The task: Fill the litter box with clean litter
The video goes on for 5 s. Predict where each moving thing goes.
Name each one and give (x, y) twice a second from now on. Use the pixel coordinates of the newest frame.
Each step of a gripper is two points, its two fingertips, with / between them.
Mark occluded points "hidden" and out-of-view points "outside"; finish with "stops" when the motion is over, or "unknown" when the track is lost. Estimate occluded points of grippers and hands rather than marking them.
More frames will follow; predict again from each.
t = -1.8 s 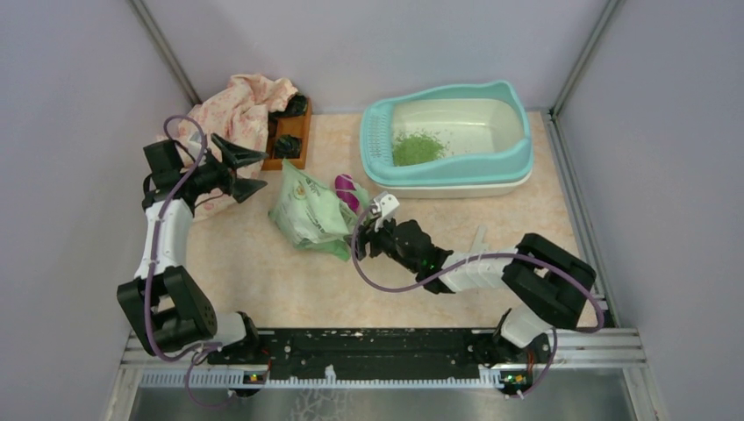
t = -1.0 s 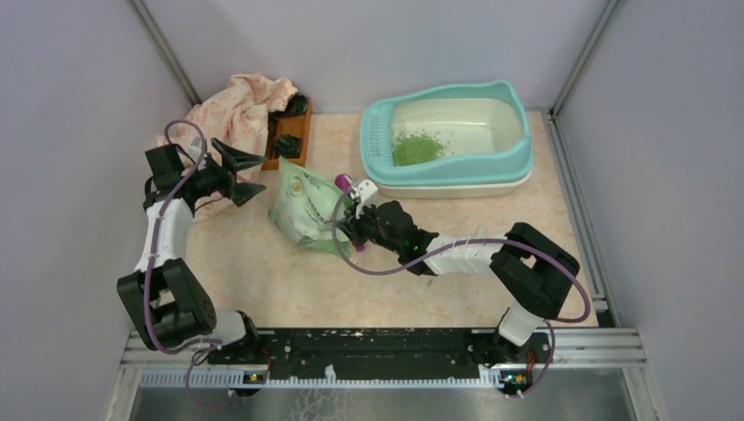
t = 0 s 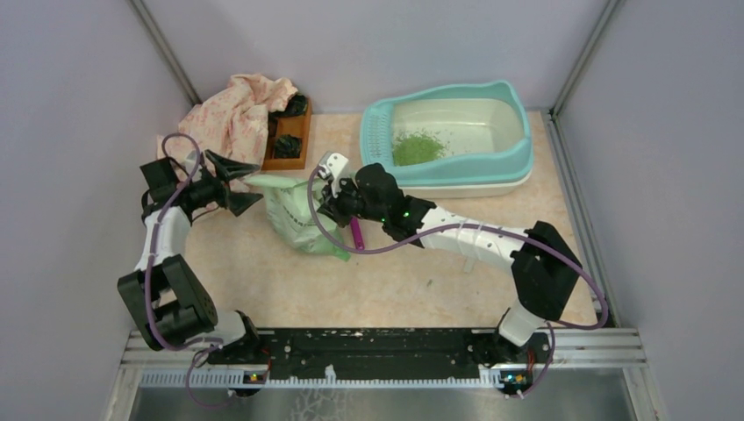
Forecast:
robot's left gripper: (261, 193)/(258, 167) (267, 193)/(259, 162) (265, 174)/(264, 166) (253, 167)/(253, 167) (250, 162)/(250, 162) (247, 155)/(264, 156) (247, 149)/(269, 157) (241, 148)/(265, 154) stops
robot's right gripper: (316, 207)/(316, 207) (316, 211)/(316, 211) (323, 213)/(323, 213) (338, 210)/(339, 210) (352, 236)/(359, 221) (351, 239)/(360, 227) (344, 235)/(354, 224) (361, 242)/(372, 231) (341, 237)/(351, 227) (326, 227)/(327, 226) (318, 213)/(318, 213)

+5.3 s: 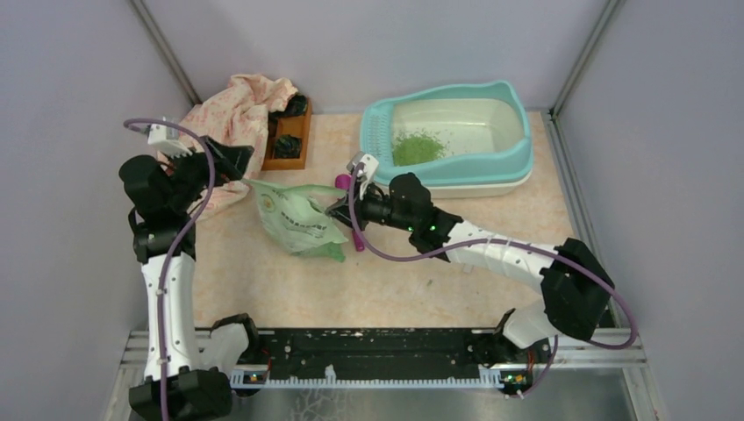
green litter bag: (300, 216) (303, 209) (307, 201) (307, 198) (305, 199) (323, 206) (341, 229) (350, 238) stops
robot's left gripper: (225, 151)/(251, 146) (213, 157)/(237, 143) (219, 162)/(242, 147) (222, 163)/(244, 149) (224, 165)/(246, 152) (225, 169)/(248, 156) (247, 185)/(265, 174) (269, 208)/(282, 203) (278, 211)/(289, 210) (280, 216)/(293, 215) (284, 217)/(299, 216)
robot's right gripper: (326, 210)/(326, 210) (332, 201)/(345, 185) (326, 187)/(338, 173) (301, 182)/(310, 172) (296, 181)/(296, 181) (314, 185)/(314, 185) (336, 201)/(336, 201) (342, 207)/(342, 207) (351, 181)/(354, 182) (391, 211)/(398, 208) (406, 229)/(414, 226)

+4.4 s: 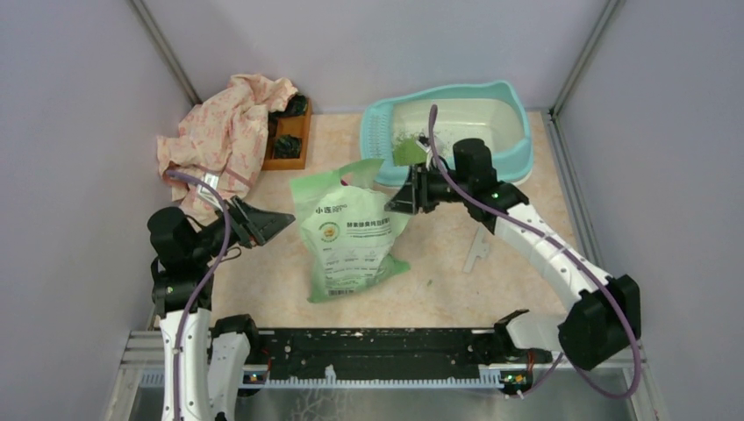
green litter bag: (349, 231) (349, 232) (350, 233) (350, 233) (350, 233) (350, 233) (350, 233) (349, 235) (356, 243) (362, 242) (363, 237)
robot's left gripper: (281, 217)/(293, 215) (282, 217)/(296, 216) (308, 219)/(326, 221) (316, 209)/(321, 210) (317, 204)/(320, 204) (317, 204)/(321, 205) (318, 204)/(321, 205) (318, 202)/(321, 203) (314, 189)/(318, 191) (308, 179)/(320, 185) (299, 194)/(318, 205)
robot's right gripper: (386, 206)/(392, 204) (406, 229)/(414, 226) (409, 223)/(416, 220) (401, 224)/(405, 221) (399, 221)/(404, 218) (403, 223)/(408, 220) (399, 222)/(404, 220) (387, 222)/(387, 222) (395, 216)/(395, 216) (416, 227)/(417, 226) (416, 233)/(423, 228)

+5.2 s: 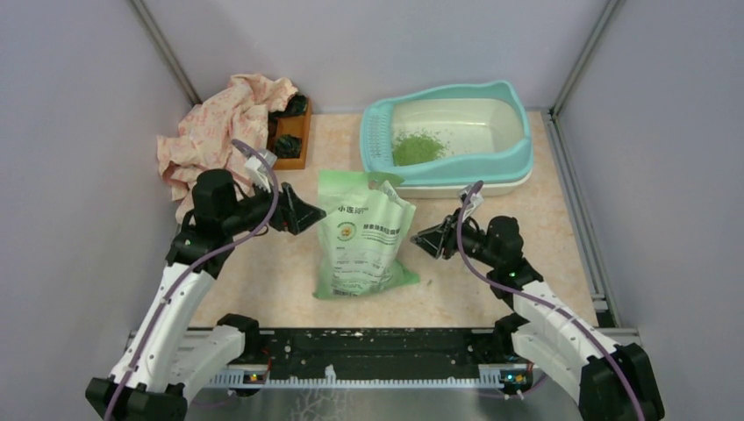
green litter bag: (364, 237) (364, 237) (362, 238) (351, 242) (347, 242) (345, 242) (345, 243) (350, 244) stops
robot's left gripper: (306, 204)/(325, 212) (333, 204)/(345, 211) (335, 213)/(335, 213) (324, 226)/(324, 226) (323, 229)/(323, 229) (324, 227)/(324, 227) (328, 222)/(328, 222) (328, 221)/(328, 221) (323, 214)/(323, 214) (321, 221)/(321, 221) (325, 236)/(325, 236)
robot's right gripper: (412, 236)/(418, 232) (409, 232)/(415, 228) (408, 231)/(413, 226) (404, 226)/(409, 221) (397, 231)/(400, 223) (402, 233)/(404, 226) (399, 223)/(400, 216) (397, 218)/(399, 211) (401, 199)/(407, 192) (372, 215)/(381, 198) (386, 198)/(399, 193)

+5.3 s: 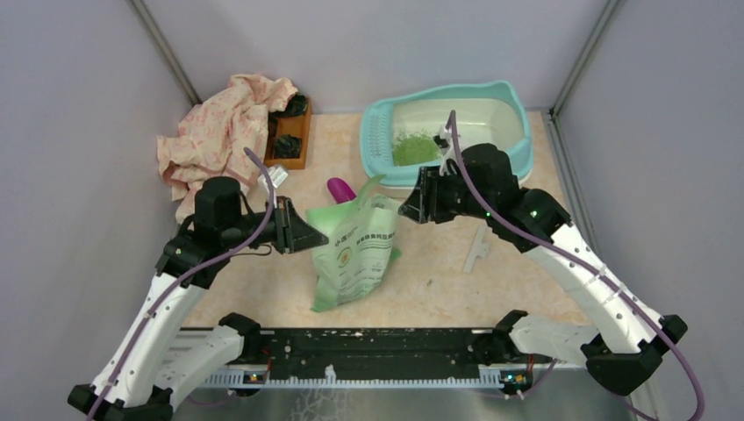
green litter bag: (352, 245) (350, 243) (349, 242) (351, 241) (356, 239) (360, 237) (361, 238) (360, 240) (358, 243) (351, 240) (341, 231)
robot's left gripper: (327, 238)/(328, 239) (318, 241)/(332, 246) (328, 237)/(349, 243) (336, 231)/(336, 231) (337, 207)/(337, 207) (344, 200)/(344, 200) (336, 224)/(336, 224) (338, 223)/(338, 223) (338, 222)/(338, 222) (331, 201)/(331, 201) (315, 168)/(315, 168)
robot's right gripper: (400, 209)/(413, 207) (405, 216)/(419, 213) (414, 224)/(428, 222) (414, 224)/(427, 222) (407, 227)/(419, 219) (408, 214)/(420, 204) (390, 188)/(399, 168) (370, 218)/(368, 195) (361, 227)/(361, 225) (358, 219)/(358, 219) (348, 215)/(349, 215)

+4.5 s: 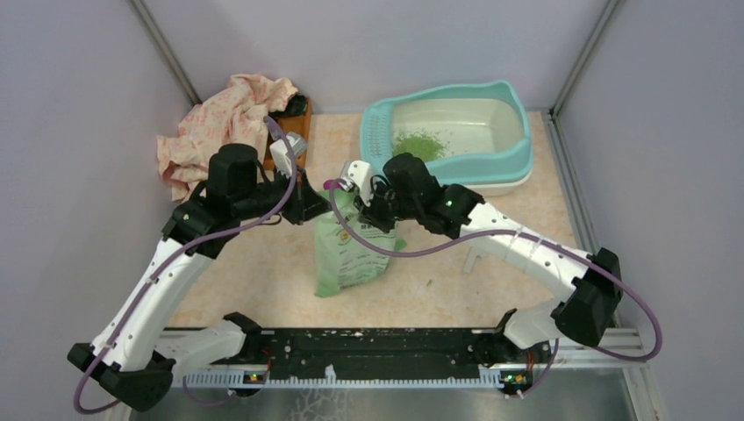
green litter bag: (352, 241) (341, 232) (335, 223) (348, 217) (355, 211) (362, 206) stops
robot's left gripper: (331, 203)/(331, 203) (316, 169)/(316, 169) (296, 142)/(296, 142) (293, 135)/(293, 135) (293, 136)/(293, 136) (295, 147)/(296, 147) (292, 152)/(300, 153) (294, 152)/(301, 153) (296, 153)/(302, 154) stops
robot's right gripper: (358, 220)/(358, 219) (349, 215)/(349, 215) (341, 206)/(341, 206) (351, 196)/(351, 196) (352, 169)/(352, 169) (412, 168)/(420, 168) (425, 234)/(436, 232) (416, 226)/(426, 224) (401, 226)/(408, 220) (402, 218)/(411, 212) (405, 222)/(405, 222)

